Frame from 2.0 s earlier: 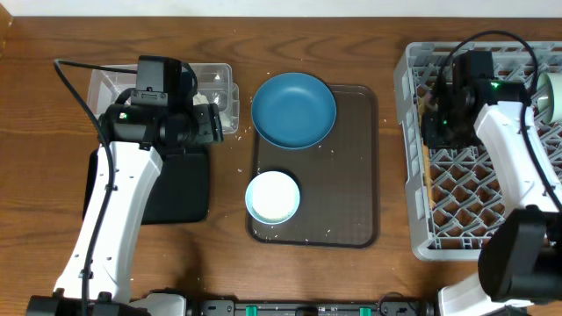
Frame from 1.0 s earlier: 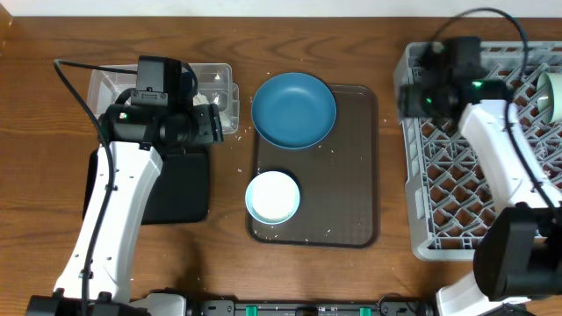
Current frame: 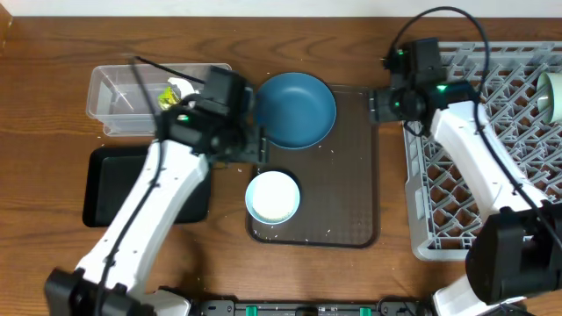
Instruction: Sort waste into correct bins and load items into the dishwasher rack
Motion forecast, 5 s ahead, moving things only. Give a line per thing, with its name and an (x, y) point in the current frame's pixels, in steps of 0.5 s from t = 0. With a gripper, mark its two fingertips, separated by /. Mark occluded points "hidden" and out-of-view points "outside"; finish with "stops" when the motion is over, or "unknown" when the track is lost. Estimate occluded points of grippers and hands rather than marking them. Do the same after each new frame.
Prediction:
light blue bowl: (272, 197) (272, 197) (272, 197) (276, 197) (273, 189) (257, 175) (191, 154) (174, 157) (160, 155) stops
white rice: (273, 198) (273, 198) (273, 198) (276, 198) (273, 190) (257, 176) (191, 155) (169, 168) (154, 187) (149, 194) (149, 194)
left gripper: (209, 136)/(256, 154) (261, 171)/(303, 177) (277, 181)/(313, 184) (288, 182)/(299, 177) (286, 176)/(296, 171) (270, 162)/(280, 158) (198, 139)/(206, 135) (175, 147)/(179, 142) (153, 152)/(156, 145) (143, 151)/(146, 144) (143, 152)/(147, 145)
right gripper: (379, 107)/(426, 104) (403, 110)/(448, 108) (405, 111)/(450, 110) stops

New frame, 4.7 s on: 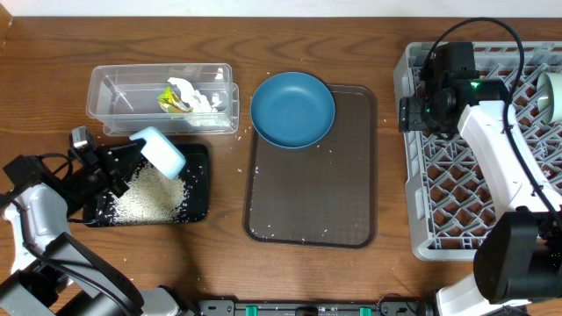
light blue bowl: (159, 153) (158, 160) (158, 156) (156, 153) (156, 153) (196, 155) (262, 164) (318, 181) (332, 182) stops
left gripper: (142, 149)/(146, 142) (144, 154)/(148, 147) (143, 152)/(147, 145) (141, 150)/(145, 143) (142, 150)/(145, 143) (192, 152)/(196, 145) (270, 168)/(274, 163) (320, 173)/(308, 184) (266, 139)/(277, 162) (209, 128)/(234, 140) (207, 129)/(231, 143)
right gripper: (407, 115)/(451, 113) (407, 115)/(451, 113) (407, 115)/(451, 113) (407, 115)/(451, 113) (407, 115)/(451, 113) (407, 115)/(451, 113) (407, 115)/(451, 113) (405, 116)/(450, 115) (385, 126)/(423, 132) (342, 155)/(365, 165) (347, 162)/(361, 168)

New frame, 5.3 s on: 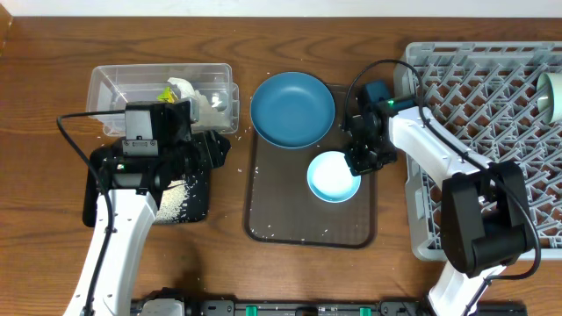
light blue bowl: (334, 176) hidden hidden (546, 77) (537, 89) (515, 93) (492, 94) hidden hidden hidden (474, 99)
right gripper: (350, 167)/(358, 170) (415, 104)/(423, 106) (485, 56)/(494, 56) (544, 76)/(551, 76) (541, 91)/(548, 91) (513, 91)/(520, 91) (483, 89)/(490, 89) (461, 90)/(477, 90) (425, 96)/(443, 97) (381, 103)/(393, 105) (337, 110)/(343, 113)

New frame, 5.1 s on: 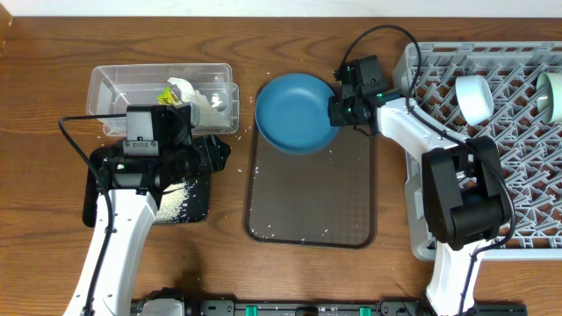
dark blue plate: (297, 114) (327, 99) (407, 30) (540, 39) hidden hidden hidden hidden (496, 108) (484, 110) (484, 110)
left gripper: (205, 133)/(230, 148) (205, 133)/(230, 148) (205, 133)/(230, 148) (205, 133)/(230, 148) (205, 134)/(230, 150) (205, 134)/(230, 150) (205, 134)/(230, 150) (205, 134)/(230, 150) (205, 134)/(230, 150) (204, 131)/(229, 144) (182, 145)/(216, 152)
right gripper: (331, 111)/(336, 114) (357, 94)/(364, 97) (425, 37)/(434, 39) (537, 42)/(546, 44) (545, 66)/(554, 67) (536, 74)/(544, 75) (517, 83)/(526, 84) (496, 87)/(516, 89) (463, 82)/(505, 83) (424, 81)/(471, 77) (423, 94)/(469, 92)

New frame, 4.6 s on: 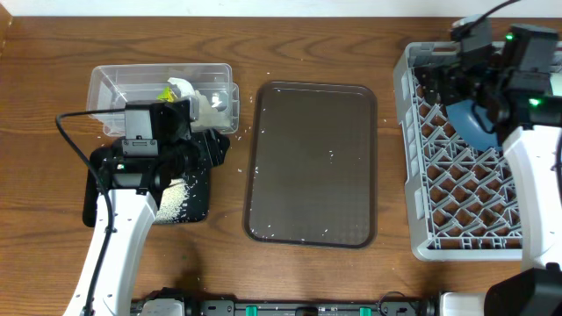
left gripper: (204, 129)/(229, 141) (176, 149)/(213, 155) (155, 165)/(203, 168) (142, 172)/(201, 178) (140, 169)/(203, 174) stops
right gripper: (420, 81)/(465, 77) (424, 97)/(470, 96) (431, 116)/(478, 116) (442, 139)/(492, 137) (432, 171)/(484, 163) (429, 184)/(476, 170) (429, 198)/(480, 188) (431, 209)/(485, 203) (432, 215)/(485, 210) (428, 219)/(479, 214) (416, 190)/(474, 181)

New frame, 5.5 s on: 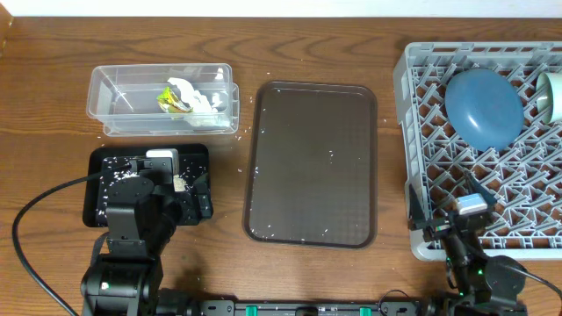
left gripper: (140, 169)/(203, 174) (140, 169)/(203, 174) (140, 169)/(203, 174) (140, 169)/(203, 174) (140, 169)/(203, 174) (140, 169)/(205, 174) (139, 180)/(202, 181) (139, 189)/(199, 186) (151, 179)/(196, 176) stops
right gripper: (410, 185)/(467, 175) (399, 186)/(451, 173) (415, 181)/(468, 177) (427, 178)/(481, 181) stops

